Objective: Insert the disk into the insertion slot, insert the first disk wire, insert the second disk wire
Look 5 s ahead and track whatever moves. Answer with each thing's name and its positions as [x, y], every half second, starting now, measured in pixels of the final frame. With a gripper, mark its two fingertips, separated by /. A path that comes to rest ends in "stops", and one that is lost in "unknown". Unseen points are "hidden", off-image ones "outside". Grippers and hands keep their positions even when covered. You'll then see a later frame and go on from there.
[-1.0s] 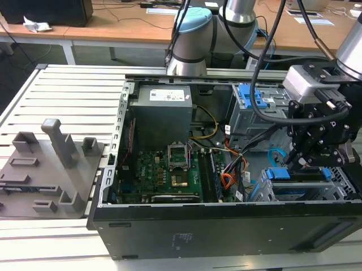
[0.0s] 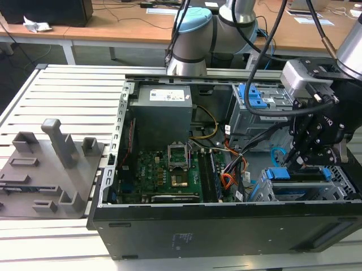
blue SATA data cable: [277, 155] [279, 154] [279, 154] [280, 154] [282, 154] [283, 154] [285, 154] stops
gripper: [289, 163]/[290, 166] [288, 162]/[289, 165] [288, 162]/[289, 165] [290, 162]/[291, 165] [292, 163]/[293, 166] [295, 163]/[296, 166] [298, 164]/[299, 167] [299, 166]/[299, 169] [298, 167]/[299, 170] [298, 168]/[299, 171] [302, 160]/[304, 166]

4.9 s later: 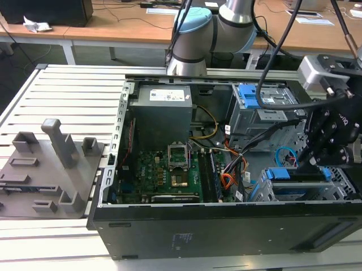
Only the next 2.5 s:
gripper: [300, 162]/[303, 168] [305, 155]/[307, 161] [306, 157]/[306, 157] [305, 157]/[305, 157] [300, 157]/[300, 157] [298, 157]/[299, 157]

